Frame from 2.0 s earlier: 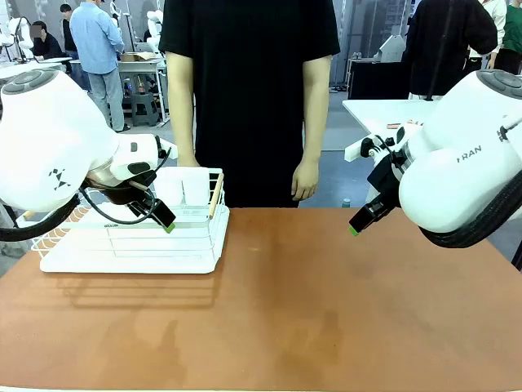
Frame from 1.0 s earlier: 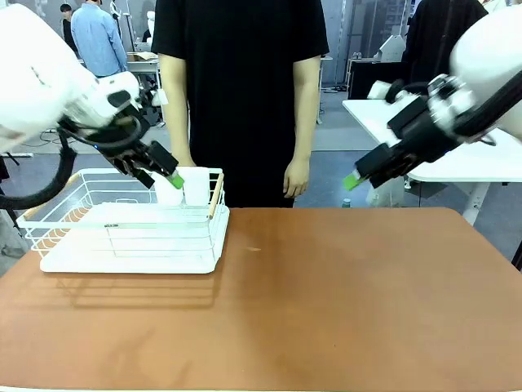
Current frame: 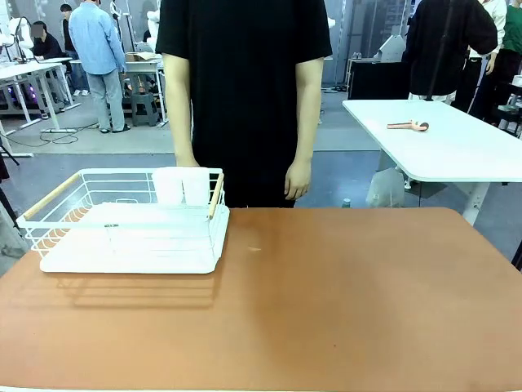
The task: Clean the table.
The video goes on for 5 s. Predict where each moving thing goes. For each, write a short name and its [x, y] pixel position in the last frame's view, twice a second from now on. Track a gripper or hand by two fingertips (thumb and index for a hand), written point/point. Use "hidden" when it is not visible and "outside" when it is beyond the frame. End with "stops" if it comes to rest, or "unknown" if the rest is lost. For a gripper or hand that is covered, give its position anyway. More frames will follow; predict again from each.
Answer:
pink lint roller: [409, 126] [409, 126] [409, 126] [409, 126] [409, 126] [409, 126] [344, 115] [275, 106] [234, 116] [146, 123] [109, 129]
hand on the left: [200, 183]/[195, 194] [213, 189]/[208, 198] [225, 195]/[221, 203] [241, 198]/[237, 205] [307, 169]/[301, 176] [289, 174]/[283, 181] [276, 144]/[274, 154] [263, 100]/[265, 113] [232, 109]/[234, 120] [145, 117]/[137, 127] [110, 123]/[96, 131]
hand on the right: [286, 194]/[288, 199] [296, 178]/[298, 184] [306, 163]/[308, 170] [321, 148]/[325, 154] [377, 119]/[389, 119] [387, 124]/[396, 124] [341, 104]/[347, 110] [280, 85]/[282, 96] [265, 105]/[265, 117] [315, 168]/[316, 177] [318, 200]/[322, 206]

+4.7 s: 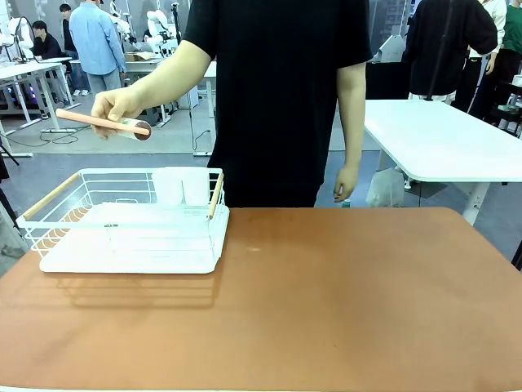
pink lint roller: [111, 126] [108, 131] [97, 128] [91, 128] [87, 128] [90, 132] [90, 136] [89, 138] [90, 140] stops
hand on the left: [111, 120]/[98, 129] [110, 125]/[95, 133] [99, 122]/[81, 131] [94, 124]/[75, 132] [91, 124]/[72, 133] [93, 127]/[76, 136] [94, 131]/[77, 139] [93, 133]/[77, 141] [94, 135]/[79, 143] [94, 137]/[80, 145] [104, 151]/[92, 160]
hand on the right: [335, 194]/[336, 202] [307, 204]/[313, 208] [315, 198]/[316, 207] [286, 202]/[290, 207] [307, 198]/[308, 207] [303, 202]/[306, 207] [305, 201]/[309, 207] [305, 201]/[309, 207] [306, 201]/[310, 207] [306, 201]/[310, 207] [289, 198]/[292, 206]
robot's left gripper: outside outside outside outside [37, 90]/[20, 134] [68, 103]/[48, 144] [73, 109]/[54, 148] [80, 119]/[65, 150] [79, 131]/[74, 142] [78, 134]/[76, 139] [80, 134]/[78, 138]

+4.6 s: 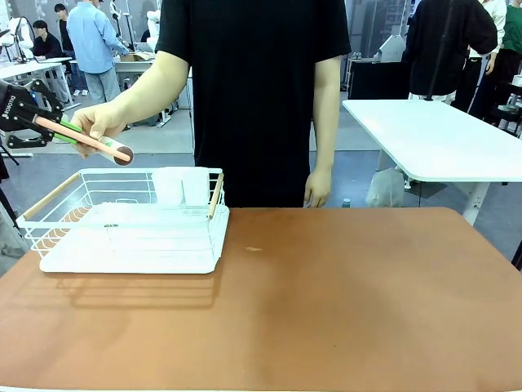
white wire dish rack: [126, 221] [126, 221] [126, 221] [127, 221] [127, 221] [155, 211] [225, 184] [294, 158] [322, 139] [286, 131] [251, 123]
pink lint roller: [91, 142] [92, 142] [93, 142] [93, 142] [93, 142] [93, 142] [93, 142] [93, 142] [98, 147] [111, 161] [123, 174]
hand on the left: [95, 137]/[80, 145] [107, 155]/[95, 163] [118, 172]/[110, 182] [124, 187]/[117, 197] [103, 192]/[92, 204] [112, 186]/[99, 201] [164, 165]/[155, 183] [217, 143]/[212, 166] [239, 127]/[236, 152] [216, 119]/[212, 142] [193, 111]/[188, 133]
hand on the right: [306, 201]/[310, 207] [285, 197]/[288, 205] [264, 193]/[266, 203] [245, 190]/[247, 204] [232, 194]/[235, 217] [244, 188]/[249, 216] [297, 167]/[301, 191] [349, 146]/[352, 167] [369, 130]/[372, 149] [340, 122]/[344, 141] [312, 114]/[316, 134]
robot's left gripper: [78, 134]/[76, 138] [82, 132]/[78, 141] [82, 132]/[78, 141] [82, 132]/[78, 141] [82, 132]/[78, 141] [82, 132]/[78, 141] [82, 132]/[78, 141] [82, 132]/[78, 141] [82, 132]/[78, 141] [88, 142]/[81, 148] [114, 153]/[108, 155]

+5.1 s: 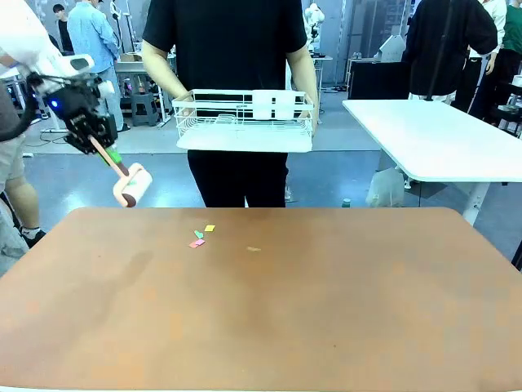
white wire dish rack: [244, 122] [251, 124] [258, 126] stops
pink lint roller: [126, 176] [135, 190] [145, 204] [157, 216] [171, 222] [180, 225] [195, 218] [213, 206] [231, 194] [181, 144] [86, 131]
hand on the left: [188, 109]/[183, 131] [194, 108]/[189, 130] [199, 107]/[195, 129] stops
hand on the right: [306, 113]/[311, 132] [312, 111]/[317, 131] [318, 109]/[322, 130] stops
robot's left gripper: [118, 162]/[112, 165] [125, 168]/[119, 171] [126, 179]/[120, 183] [150, 203]/[145, 207] [163, 210]/[158, 214] [167, 214]/[163, 218] [205, 215]/[201, 219] [228, 215]/[223, 219] [222, 181]/[217, 185] [173, 130]/[167, 134] [83, 116]/[75, 117]

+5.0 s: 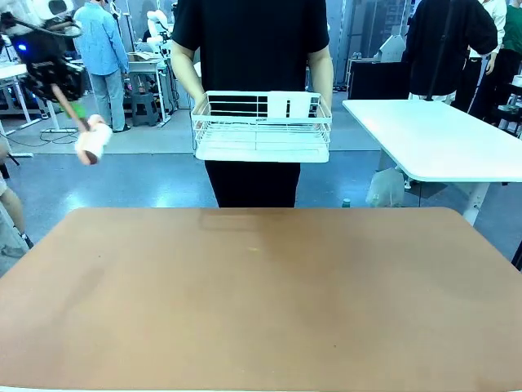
white wire dish rack: [261, 127] [257, 129] [253, 131] [250, 159] [247, 186] [244, 209] [241, 229] stops
pink lint roller: [86, 131] [82, 131] [78, 132] [78, 132] [78, 132] [78, 132] [78, 132] [78, 132] [78, 132] [76, 134] [85, 157]
hand on the left: [201, 106]/[198, 128] [196, 108]/[193, 130] [191, 109]/[188, 131] [182, 137]/[178, 158] [173, 165]/[168, 185] [165, 183]/[158, 202] [157, 194]/[148, 212] [185, 190]/[182, 203] [202, 192]/[200, 203] [193, 190]/[189, 203] [181, 186]/[176, 198]
hand on the right: [320, 109]/[325, 129] [316, 110]/[321, 131] [312, 112]/[317, 133] [316, 139]/[322, 160] [320, 166]/[326, 186] [328, 189]/[333, 208] [338, 209]/[341, 227] [326, 196]/[329, 208] [313, 190]/[314, 201] [288, 186]/[290, 197] [270, 181]/[272, 193]
robot's left gripper: [83, 116]/[75, 117] [74, 120]/[66, 120] [72, 117]/[63, 117] [72, 117]/[63, 117] [72, 117]/[63, 117] [72, 117]/[63, 117] [72, 117]/[63, 117] [72, 117]/[63, 117] [72, 117]/[63, 117] [72, 117]/[63, 118] [78, 143]/[70, 146]

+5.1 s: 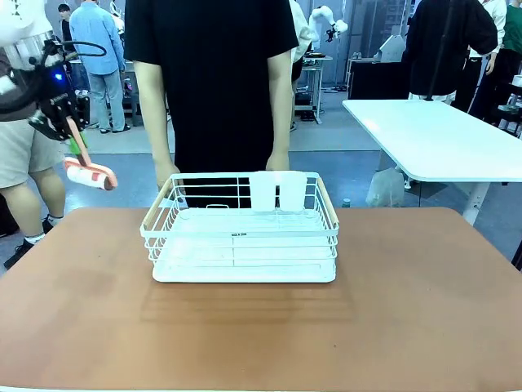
pink lint roller: [87, 163] [108, 186] [110, 199] [111, 212] [113, 225] [109, 234] [105, 243] [100, 252] stops
red paper scrap: [95, 176] [117, 198] [119, 210] [121, 222] [122, 234] hidden hidden hidden hidden hidden hidden
hand on the left: [179, 185]/[174, 198] [179, 185]/[173, 197] [189, 184]/[184, 196] [199, 183]/[195, 195] [209, 183]/[206, 194] [209, 183]/[206, 194] [209, 183]/[206, 194] [210, 183]/[206, 194] [211, 184]/[207, 195] [191, 188]/[186, 199] [160, 194]/[153, 204]
hand on the right: [268, 180]/[269, 192] [268, 180]/[269, 191] [276, 179]/[277, 191] [284, 179]/[285, 191] [292, 179]/[294, 190] [293, 180]/[295, 191] [294, 180]/[296, 192] [295, 181]/[297, 193] [304, 182]/[305, 193] [315, 186]/[318, 198] [325, 193]/[330, 207]
robot's left gripper: [84, 148]/[77, 153] [102, 174]/[98, 180] [106, 192]/[102, 198] [109, 205]/[105, 211] [109, 201]/[98, 217] [109, 198]/[92, 219] [88, 182]/[59, 204] stops

